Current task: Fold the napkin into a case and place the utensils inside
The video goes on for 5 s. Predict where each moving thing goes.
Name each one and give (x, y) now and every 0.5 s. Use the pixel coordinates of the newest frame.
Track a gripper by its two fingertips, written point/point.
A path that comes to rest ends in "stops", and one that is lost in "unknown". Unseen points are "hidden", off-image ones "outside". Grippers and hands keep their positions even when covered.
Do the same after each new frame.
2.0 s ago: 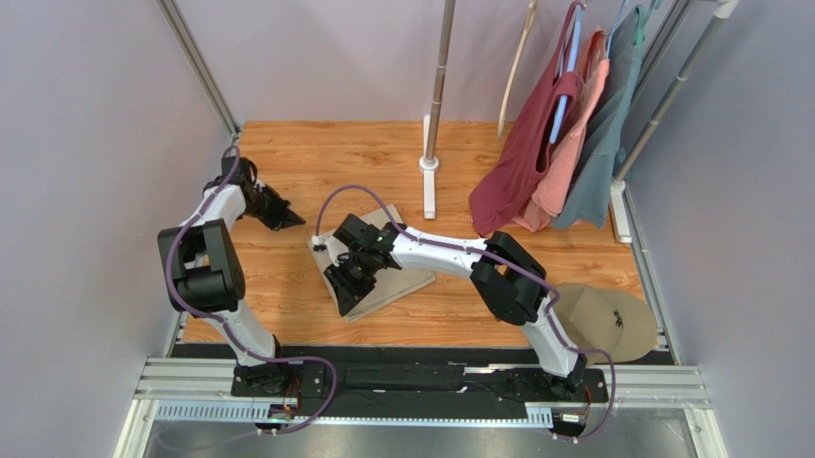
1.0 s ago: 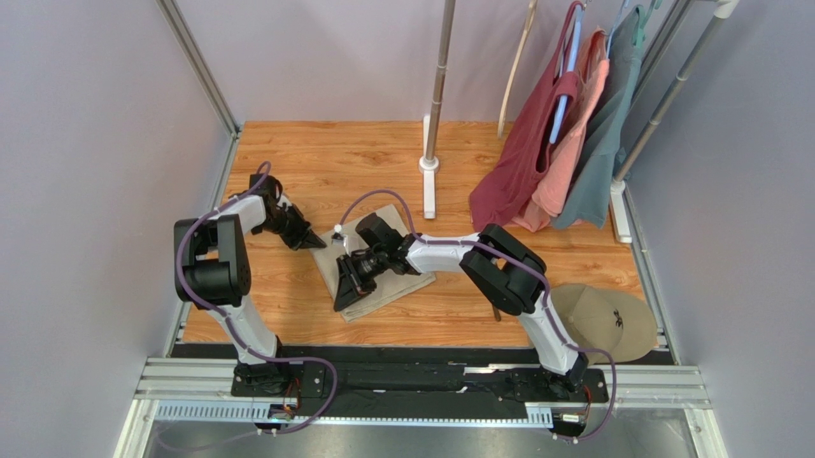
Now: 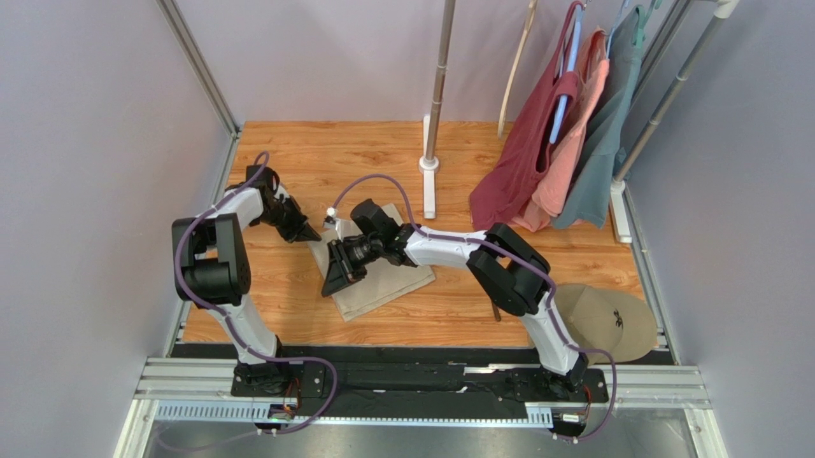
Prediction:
robot's left gripper: (319, 238)/(319, 238) (317, 237)/(324, 231) (342, 299)/(349, 296) (345, 316)/(353, 311) (348, 310)/(348, 310) (353, 309)/(353, 309) (360, 309)/(360, 309) (354, 318)/(354, 318) (353, 304)/(357, 302) (364, 299)/(364, 299) (359, 311)/(359, 311)
robot's right gripper: (323, 294)/(325, 293) (339, 300)/(348, 300) (375, 290)/(386, 288) (375, 293)/(384, 292) (374, 299)/(379, 299) (373, 304)/(373, 304) (371, 302)/(371, 302) (374, 302)/(374, 302) (396, 269)/(405, 269) (426, 268)/(438, 267) (431, 270)/(437, 269)

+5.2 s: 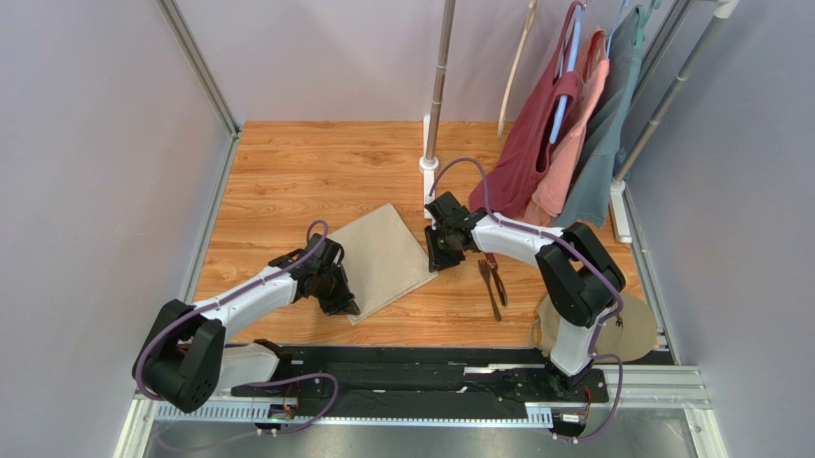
robot's left gripper: (358, 312)/(358, 312) (358, 312)/(358, 312) (357, 303)/(358, 302) (320, 254)/(323, 251) (325, 263)/(328, 261) (334, 269)/(337, 267) (359, 279)/(359, 279) (357, 311)/(357, 311) (354, 322)/(354, 322) (364, 284)/(364, 284) (354, 319)/(354, 319)
robot's right gripper: (431, 270)/(436, 269) (433, 272)/(435, 271) (422, 262)/(423, 262) (343, 223)/(345, 223) (332, 239)/(333, 239) (329, 240)/(340, 240) (380, 212)/(385, 213) (377, 221)/(381, 222) (376, 212)/(380, 213) (376, 201)/(384, 203) (375, 213)/(383, 215)

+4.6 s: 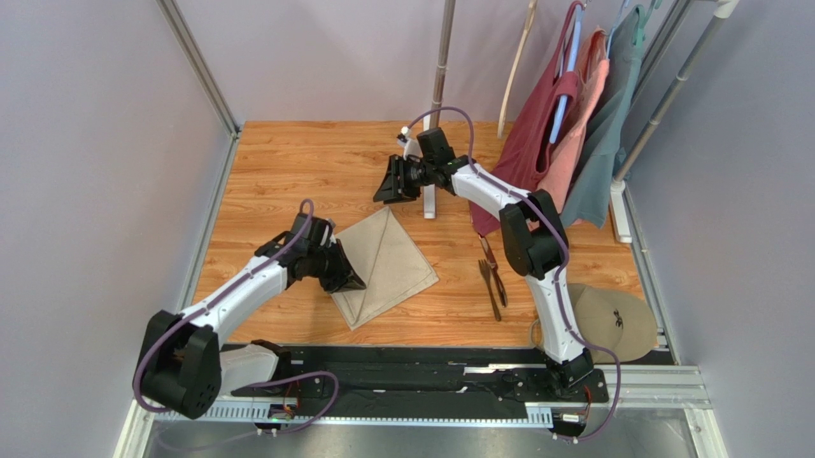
robot's left gripper: (365, 287)/(365, 287) (352, 320)/(352, 320) (320, 249)/(325, 244) (319, 244)/(321, 242) (318, 249)/(322, 246) (323, 246)/(323, 246) (317, 244)/(317, 244) (313, 257)/(313, 257) (313, 255)/(313, 255) (311, 254)/(311, 254) (311, 248)/(311, 247)
robot's right gripper: (376, 200)/(384, 202) (373, 212)/(381, 215) (375, 208)/(391, 210) (382, 268)/(391, 267) (384, 278)/(390, 277) (385, 281)/(390, 281) (387, 284)/(390, 284) (384, 285)/(388, 284) (352, 293)/(357, 292) (344, 313)/(348, 313) (335, 316)/(339, 316)

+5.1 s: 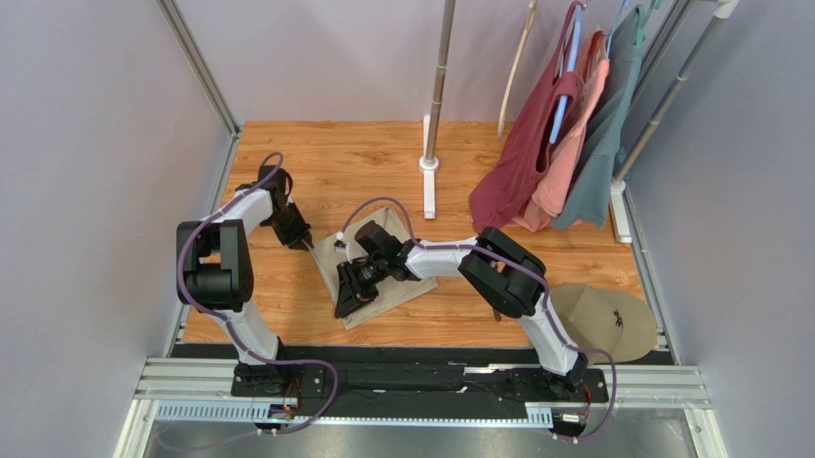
robot's left gripper: (309, 248)/(313, 246) (324, 243)/(324, 243) (326, 262)/(326, 262) (336, 249)/(336, 249) (357, 299)/(357, 299) (356, 304)/(356, 304) (350, 302)/(356, 300) (307, 248)/(323, 239) (312, 249)/(322, 244) stops
robot's right gripper: (336, 315)/(340, 315) (341, 296)/(345, 296) (342, 321)/(345, 321) (368, 273)/(372, 274) (375, 204)/(381, 206) (375, 216)/(378, 218) (376, 205)/(382, 207) (361, 219)/(379, 218) (359, 271)/(381, 260) (332, 313)/(351, 292) (341, 321)/(354, 305)

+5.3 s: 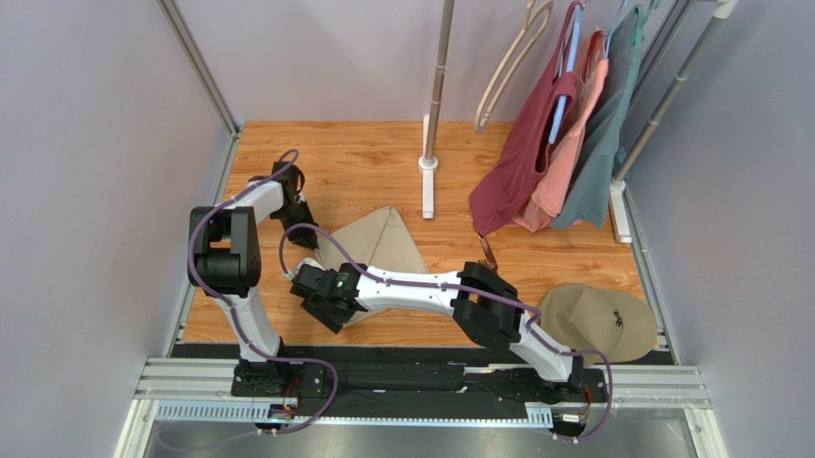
beige cloth napkin: (373, 267) (373, 267) (373, 267) (336, 272) (295, 270) (305, 269) (331, 264) (339, 260) stops
robot's left gripper: (316, 248)/(316, 248) (316, 248)/(316, 248) (314, 248)/(314, 248) (293, 244)/(293, 244) (256, 189)/(256, 189) (351, 228)/(351, 228) (370, 214)/(374, 213) (369, 199)/(385, 195) (373, 229)/(380, 228) (365, 208)/(373, 206) (371, 212)/(371, 212)
robot's right gripper: (339, 321)/(353, 304) (336, 324)/(349, 307) (339, 321)/(345, 314) (324, 319)/(324, 319) (265, 285)/(265, 285) (354, 301)/(354, 301) (380, 292)/(383, 292) (402, 272)/(415, 271) (391, 234)/(392, 234) (392, 217)/(392, 217) (388, 215)/(388, 215)

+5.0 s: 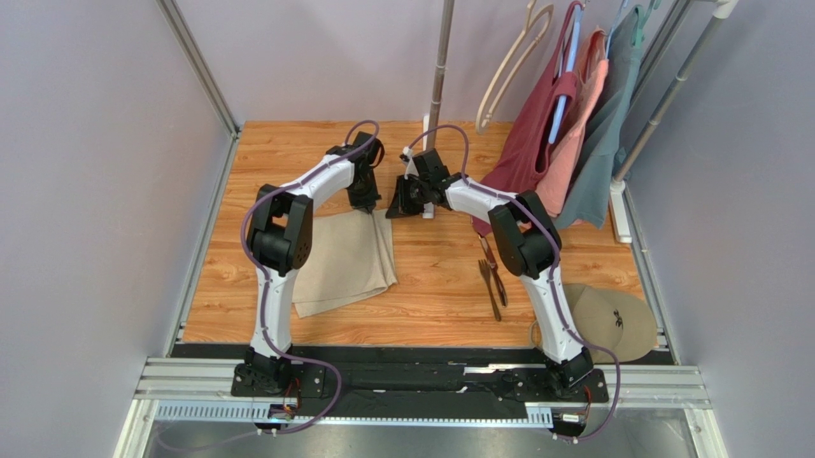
robot's left gripper: (371, 212)/(371, 212) (376, 205)/(376, 205) (384, 206)/(384, 206) (382, 211)/(391, 209) (386, 269)/(396, 269) (382, 277)/(391, 276) (389, 279)/(390, 279) (393, 280)/(393, 280) (402, 279)/(402, 279) (373, 279)/(389, 277) (298, 312)/(308, 299)
robot's right gripper: (388, 216)/(388, 216) (387, 215)/(387, 215) (388, 215)/(388, 215) (400, 213)/(400, 213) (398, 265)/(403, 265) (399, 278)/(407, 278) (395, 276)/(401, 276) (397, 281)/(397, 281) (397, 284)/(397, 284) (401, 284)/(408, 284) (401, 276)/(412, 276)

